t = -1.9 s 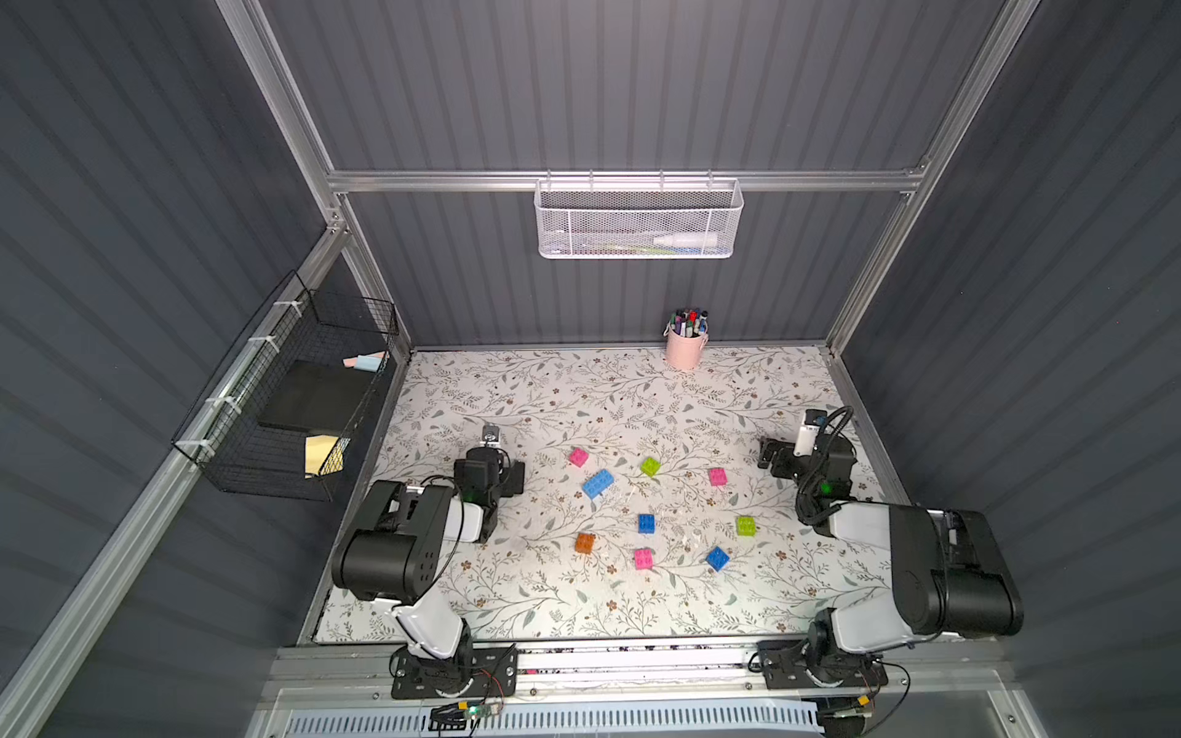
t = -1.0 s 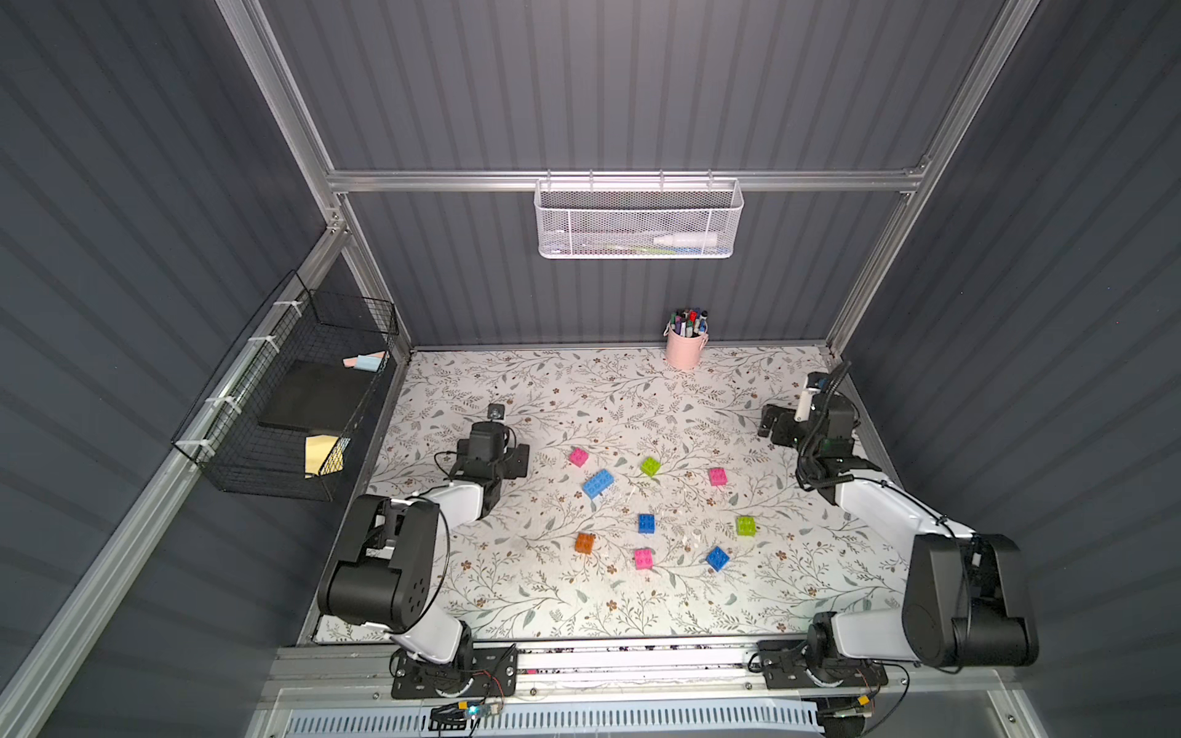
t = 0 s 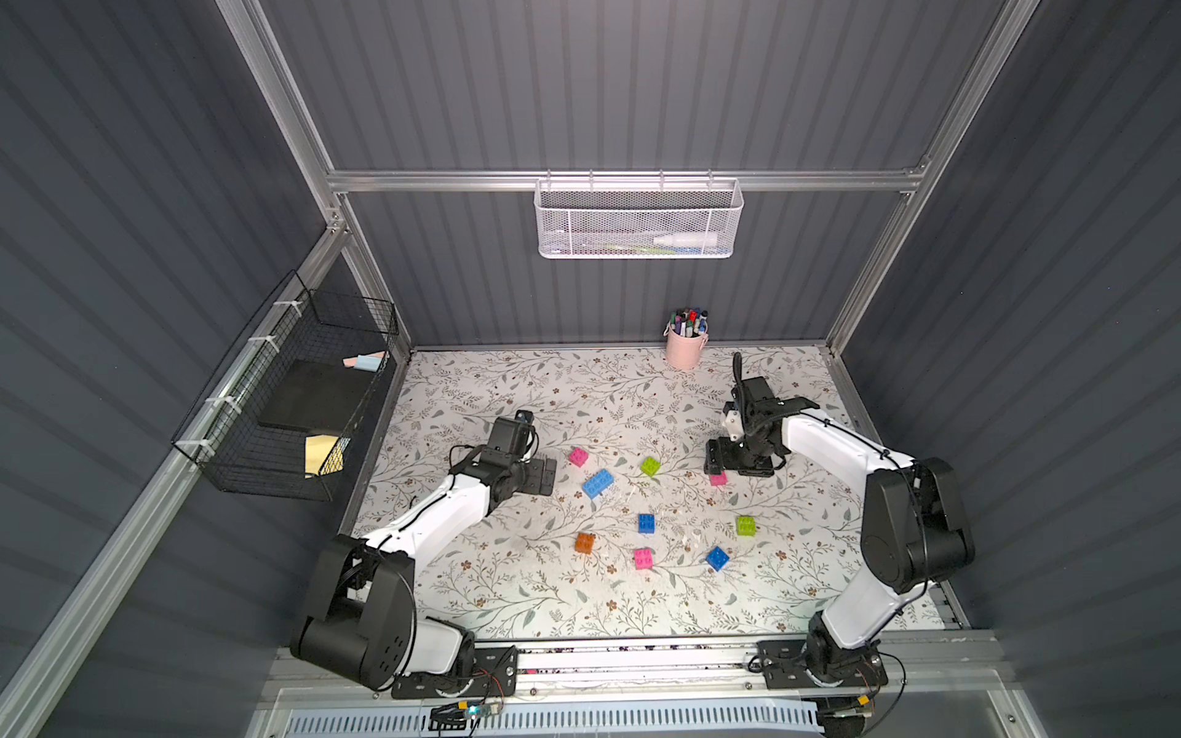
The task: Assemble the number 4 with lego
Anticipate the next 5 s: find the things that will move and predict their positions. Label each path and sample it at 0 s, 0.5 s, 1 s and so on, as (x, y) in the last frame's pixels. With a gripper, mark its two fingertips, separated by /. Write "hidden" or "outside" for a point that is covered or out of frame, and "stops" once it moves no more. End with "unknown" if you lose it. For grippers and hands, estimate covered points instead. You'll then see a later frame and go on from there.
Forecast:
pink square lego brick: (718, 476) (721, 480) (731, 491) (740, 503) (749, 515) (749, 519) (748, 522) (747, 522) (744, 522) (727, 517) (727, 517)
robot's right gripper: (704, 471)/(739, 472) (704, 482)/(732, 483) (704, 479)/(723, 479) (716, 473)/(730, 474) (739, 515)/(754, 518) (739, 518)/(755, 520) (738, 519)/(754, 521) (740, 522)/(755, 524) (735, 522)/(750, 523) (717, 518)/(732, 519) (717, 519)/(732, 518)

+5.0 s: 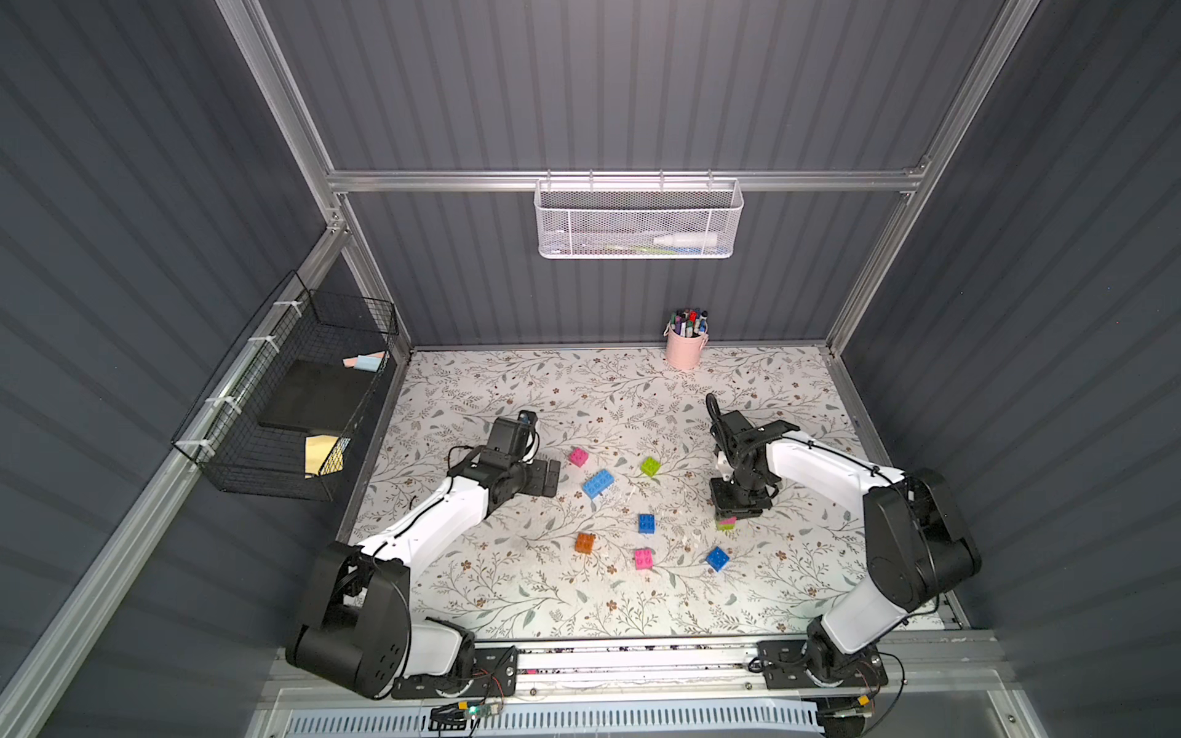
pink square lego brick: (727, 517) (725, 517) (717, 515) (706, 512) stops
lime green square lego brick: (725, 522) (725, 522) (717, 521) (705, 517) stops
robot's right gripper: (717, 519)/(732, 518) (717, 520)/(732, 519) (716, 520)/(731, 519) (690, 508)/(704, 509) stops

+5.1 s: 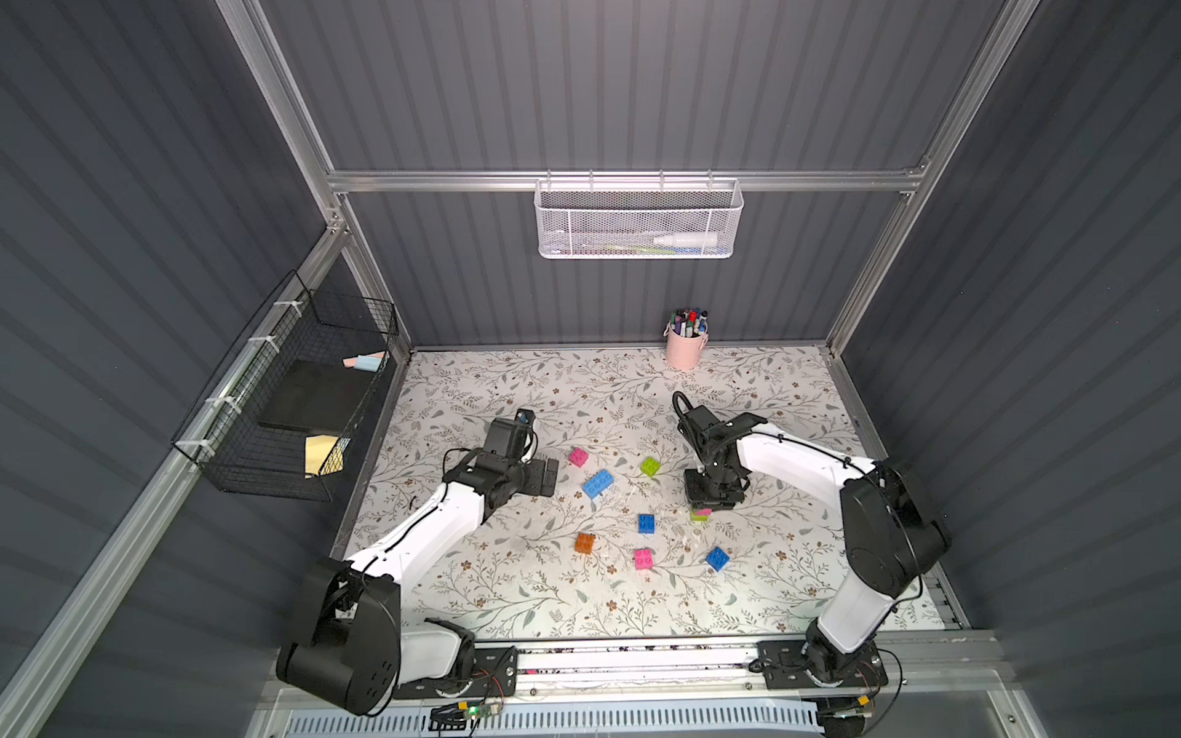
robot's right gripper: (694, 509)/(709, 509) (691, 510)/(707, 511) (691, 512)/(706, 512) (683, 511)/(712, 511) (690, 498)/(723, 499) (693, 559)/(732, 555) (686, 562)/(724, 556) (689, 563)/(718, 558) (699, 566)/(721, 562) (700, 564)/(715, 560) (701, 549)/(716, 547)

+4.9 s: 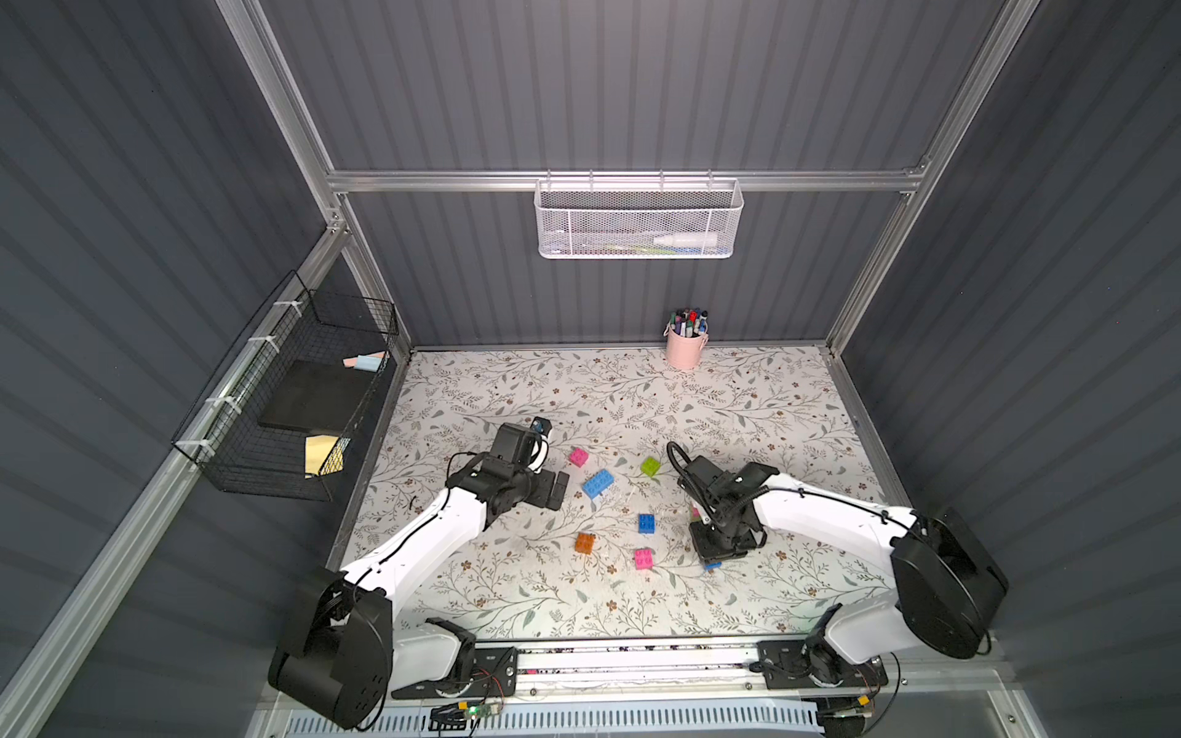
blue square lego brick: (710, 561) (710, 541) (710, 522) (710, 502) stops
robot's right gripper: (702, 559)/(717, 556) (716, 514)/(732, 512) (709, 502)/(724, 501) (702, 498)/(717, 497) stops

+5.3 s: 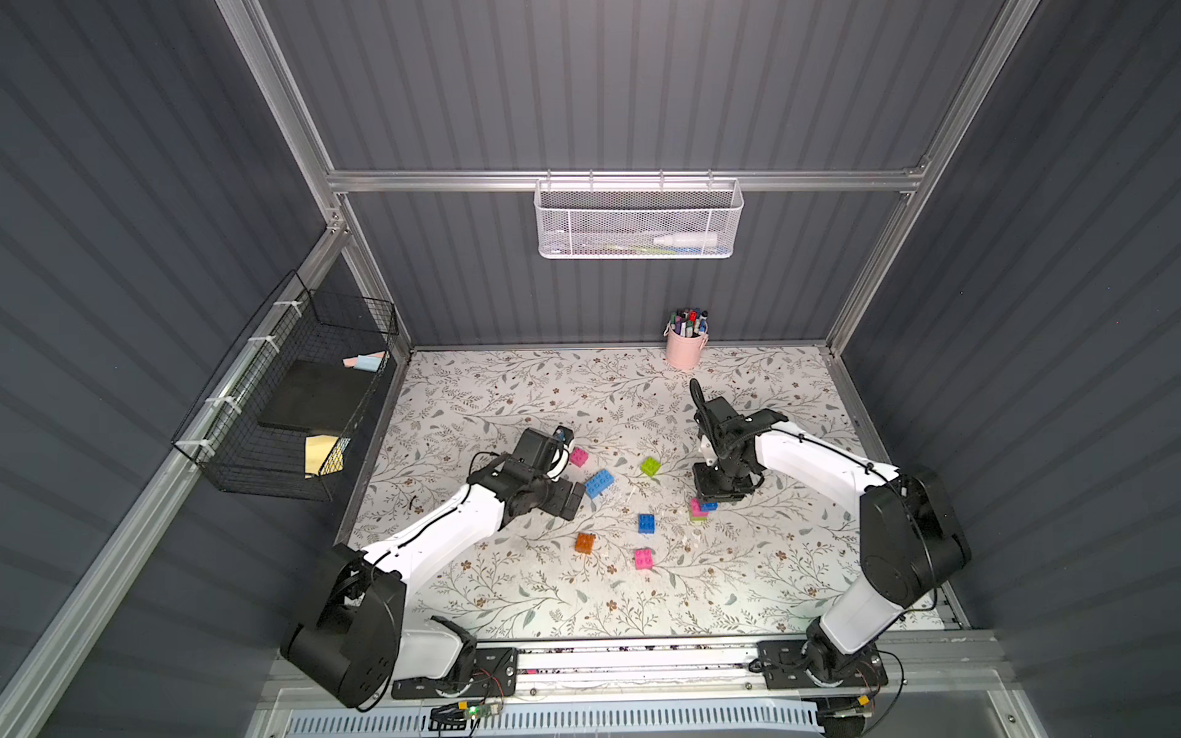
robot's left gripper: (540, 478)/(580, 497) (541, 475)/(581, 494) (541, 475)/(581, 494) (541, 475)/(581, 494) (540, 474)/(580, 494) (543, 476)/(583, 497) (567, 479)/(598, 503) (591, 485)/(606, 502) (591, 479)/(608, 499) (595, 486)/(605, 499) (601, 486)/(604, 489)
robot's right gripper: (701, 504)/(715, 503) (702, 501)/(716, 500) (704, 502)/(718, 502) (701, 502)/(716, 502) (696, 507)/(723, 506) (693, 492)/(723, 492) (706, 491)/(738, 493) (719, 493)/(751, 496) stops

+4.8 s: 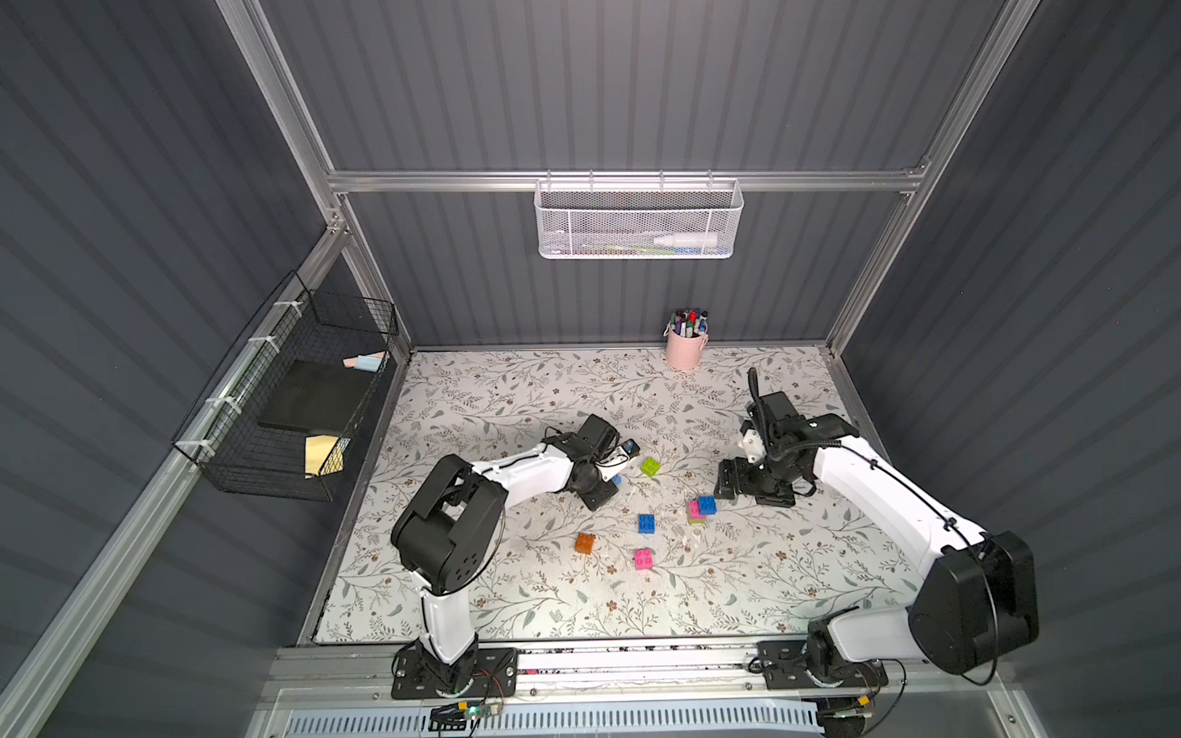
long light blue lego brick: (609, 483) (631, 480) (663, 500) (679, 507) (690, 507) stops
robot's left gripper: (601, 489)/(602, 491) (620, 484)/(623, 490) (646, 514)/(649, 520) (662, 514)/(663, 521) (673, 511)/(674, 517) stops
robot's right gripper: (715, 495)/(755, 501) (709, 498)/(752, 509) (710, 512)/(750, 534) (711, 514)/(749, 536) (718, 515)/(755, 539) (719, 512)/(754, 535) (717, 514)/(753, 537) (717, 514)/(752, 536) (717, 523)/(752, 543) (715, 517)/(750, 535) (715, 515)/(751, 532)

